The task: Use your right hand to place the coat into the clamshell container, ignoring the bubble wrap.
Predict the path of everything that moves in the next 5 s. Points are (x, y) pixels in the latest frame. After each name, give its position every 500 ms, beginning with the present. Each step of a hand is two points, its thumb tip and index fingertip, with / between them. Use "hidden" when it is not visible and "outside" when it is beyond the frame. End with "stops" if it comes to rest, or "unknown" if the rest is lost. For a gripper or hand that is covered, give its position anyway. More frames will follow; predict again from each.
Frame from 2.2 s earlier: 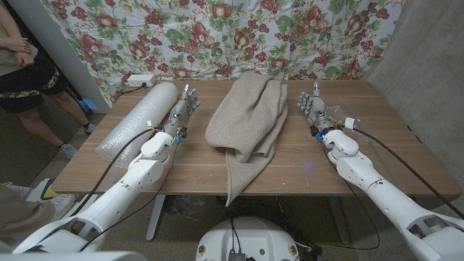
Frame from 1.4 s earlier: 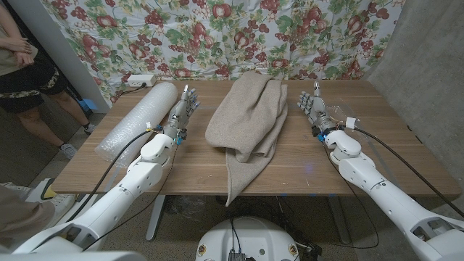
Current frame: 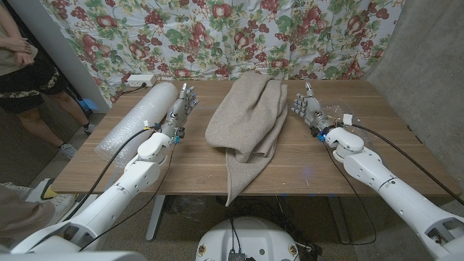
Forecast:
right robot hand: (307, 83)/(297, 94) (303, 83)/(295, 95) (299, 86)/(294, 98) (296, 88)/(293, 100) (293, 89)/(291, 101) (289, 91)/(289, 103) (286, 92)/(287, 105) (281, 93)/(284, 106) (277, 93)/(280, 107) (272, 93)/(276, 107) (268, 95)/(273, 109)

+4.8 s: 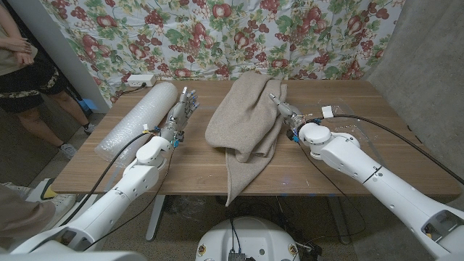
beige coat: (248, 123) (247, 123) (246, 123) (244, 123) (242, 123) (241, 123) (241, 123) (240, 123) stops
right robot hand: (270, 94)/(274, 108) (267, 96)/(271, 109) (263, 98)/(269, 111) (260, 100)/(267, 113) (259, 102)/(265, 114) (259, 104)/(264, 115) (260, 106)/(264, 116) (261, 109)/(263, 118) (261, 111)/(263, 119) stops

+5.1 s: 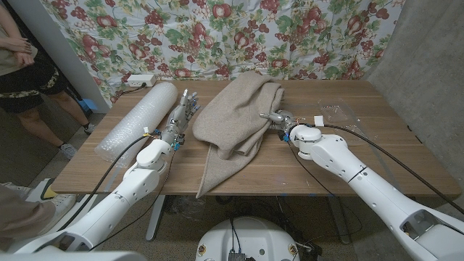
beige coat: (236, 123) (236, 123) (236, 123) (236, 123) (236, 124) (236, 124) (236, 124) (237, 124) (239, 123) (243, 122) (247, 120)
right robot hand: (260, 115)/(261, 120) (261, 115)/(261, 120) (261, 115)/(261, 120) (262, 113)/(262, 118) (262, 112)/(262, 117) (261, 110)/(261, 115) (260, 106)/(260, 111) (260, 101)/(261, 106) (261, 96)/(262, 101) (263, 91)/(264, 96) (265, 87)/(266, 92)

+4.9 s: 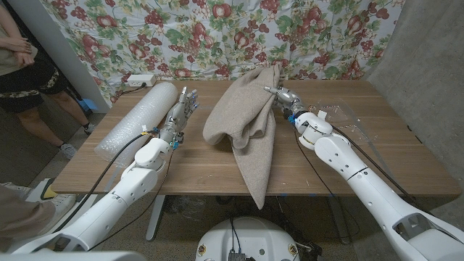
beige coat: (246, 120) (250, 118) (254, 115) (258, 112) (262, 109) (265, 104) (268, 100) (272, 96) (274, 93) (276, 89) (278, 84)
right robot hand: (265, 88)/(265, 93) (266, 83)/(267, 88) (269, 77)/(269, 82) (272, 72)/(272, 77) (275, 68)/(276, 73) (278, 61)/(279, 66) (282, 56)/(283, 61) (286, 50)/(287, 56) (290, 45)/(291, 50) (293, 39)/(293, 44) (295, 33)/(296, 38)

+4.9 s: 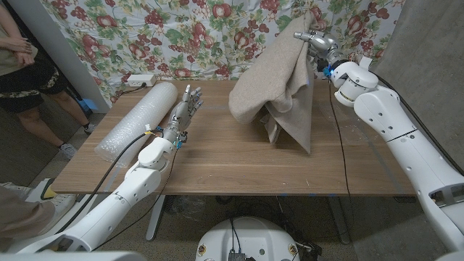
beige coat: (278, 85) (281, 81) (285, 77) (288, 74) (294, 74) (299, 75) (302, 74) (307, 74) (312, 75) (317, 77) (321, 79)
right robot hand: (294, 34)/(295, 39) (298, 28)/(299, 33) (303, 22)/(303, 27) (308, 18)/(308, 23) (314, 19)/(315, 24) (320, 20)/(321, 25) (325, 19)/(326, 24) (331, 19)/(331, 24) (337, 21)/(338, 26) (344, 23)/(344, 28) (349, 26)/(349, 31)

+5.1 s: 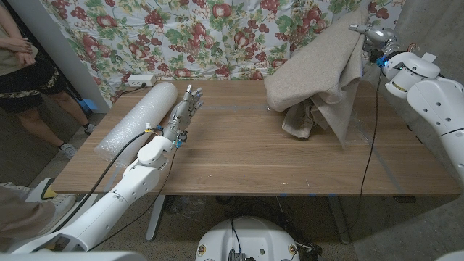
beige coat: (321, 79) (324, 81) (328, 84) (332, 88) (336, 92) (340, 98) (345, 105) (346, 110) (346, 114) stops
right robot hand: (349, 27)/(350, 32) (355, 30)/(355, 36) (361, 37)/(361, 42) (366, 44)/(366, 49) (370, 51)/(370, 56) (376, 59)/(373, 63) (383, 67)/(376, 70) (382, 63)/(374, 68) (379, 56)/(372, 65) (371, 51)/(366, 61) (364, 49)/(361, 59)

